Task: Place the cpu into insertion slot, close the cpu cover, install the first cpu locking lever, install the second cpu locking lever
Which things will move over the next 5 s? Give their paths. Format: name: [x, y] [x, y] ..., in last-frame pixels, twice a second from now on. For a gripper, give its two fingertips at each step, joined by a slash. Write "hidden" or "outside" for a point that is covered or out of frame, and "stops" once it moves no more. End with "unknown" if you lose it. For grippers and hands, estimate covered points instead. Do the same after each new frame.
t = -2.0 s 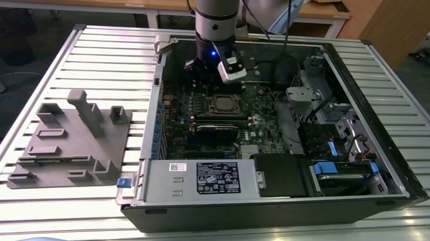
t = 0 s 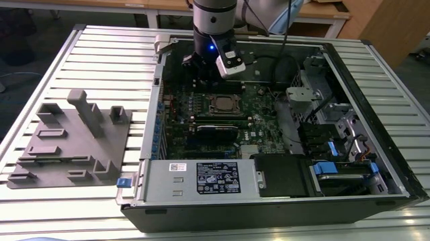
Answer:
gripper: [210, 90]/[210, 90] [210, 89]/[210, 89] [210, 89]/[210, 89] [208, 89]/[207, 89] [204, 89]/[204, 89] [203, 89]/[202, 89] [200, 89]/[200, 89] [200, 89]/[200, 89] [199, 88]/[199, 88] stops

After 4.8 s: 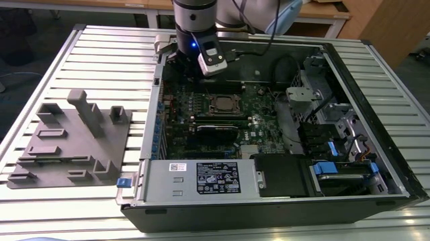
metal cpu locking lever: [206, 88] [206, 88] [206, 88] [206, 88] [206, 88] [206, 88] [206, 88] [206, 87] [207, 86] [212, 87] [220, 89]
gripper: [198, 87]/[197, 87] [197, 85]/[196, 85] [196, 84]/[196, 84] [196, 83]/[195, 83] [196, 81]/[195, 81] [196, 80]/[196, 80] [196, 80]/[196, 80] [199, 80]/[199, 80] [203, 80]/[202, 80] [207, 81]/[207, 81] [212, 81]/[212, 81]

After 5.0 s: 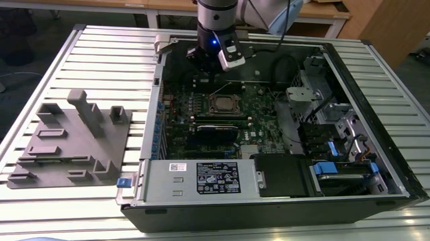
gripper: [212, 81]/[212, 81] [213, 81]/[213, 81] [213, 79]/[213, 79] [215, 80]/[215, 80] [217, 82]/[217, 82] [219, 84]/[218, 84] [221, 84]/[220, 84] [222, 84]/[222, 84] [223, 86]/[223, 86] stops

